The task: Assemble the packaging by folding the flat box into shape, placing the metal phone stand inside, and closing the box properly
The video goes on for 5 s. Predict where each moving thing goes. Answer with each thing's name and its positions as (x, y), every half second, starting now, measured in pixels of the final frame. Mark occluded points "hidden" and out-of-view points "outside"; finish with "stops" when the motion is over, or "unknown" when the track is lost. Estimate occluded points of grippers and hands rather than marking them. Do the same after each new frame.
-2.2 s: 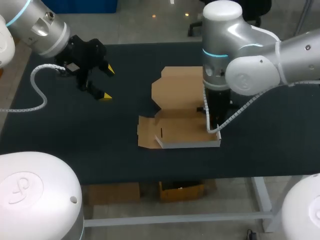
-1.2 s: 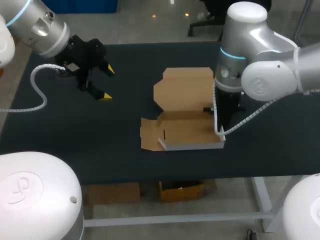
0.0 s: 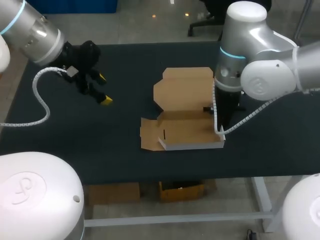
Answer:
robot's left gripper: (105, 89) (114, 106) (116, 105) (121, 107) (129, 119) (132, 122) (133, 123) (137, 127) (141, 131) (144, 131) (149, 127)

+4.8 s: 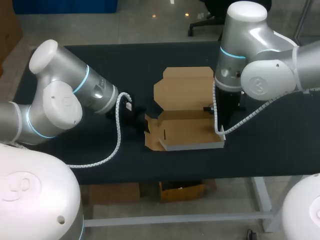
robot's left gripper: (147, 128) (153, 124) (160, 122) (162, 124) (155, 121) (140, 119) (131, 124) (133, 128) (140, 130) (146, 127) (152, 126)

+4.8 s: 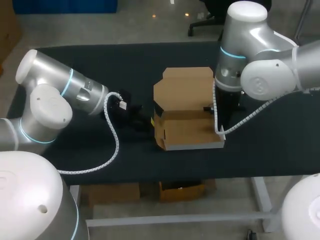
robot's left gripper: (149, 126) (156, 127) (161, 128) (164, 127) (164, 128) (164, 129) (164, 131) (164, 131) (164, 129) stops
robot's right gripper: (222, 128) (222, 128) (222, 128) (222, 128) (222, 128) (222, 128) (222, 128) (222, 128) (222, 128) (222, 126) (225, 121)

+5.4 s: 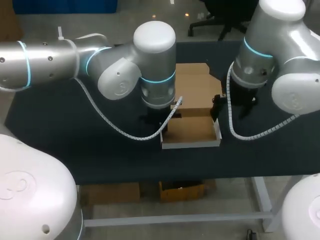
cardboard packaging box: (186, 106) (185, 106) (183, 106) (182, 106) (180, 106) stops
robot's left gripper: (160, 130) (158, 130) (157, 130) (155, 129) (153, 130) (152, 130) (151, 130) (151, 130) (149, 129) (149, 129) (146, 128)
robot's right gripper: (230, 117) (242, 116) (252, 117) (257, 120) (278, 126) (286, 129) (282, 126) (281, 126) stops

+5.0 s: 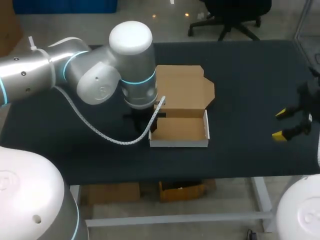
robot's left gripper: (146, 128) (148, 128) (142, 124) (126, 124) (112, 125) (101, 124) (93, 120) (85, 119) (85, 118) (86, 116) (88, 114)
robot's right gripper: (279, 125) (279, 125) (281, 124) (284, 124) (288, 127) (298, 128) (307, 129) (317, 128) outside (318, 122) (312, 118)

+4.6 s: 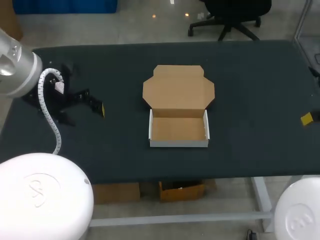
robot's left gripper: (87, 115) (88, 115) (86, 117) (85, 119) (87, 120) (85, 125) (84, 124) (82, 122) (82, 122) (79, 119) (75, 110)

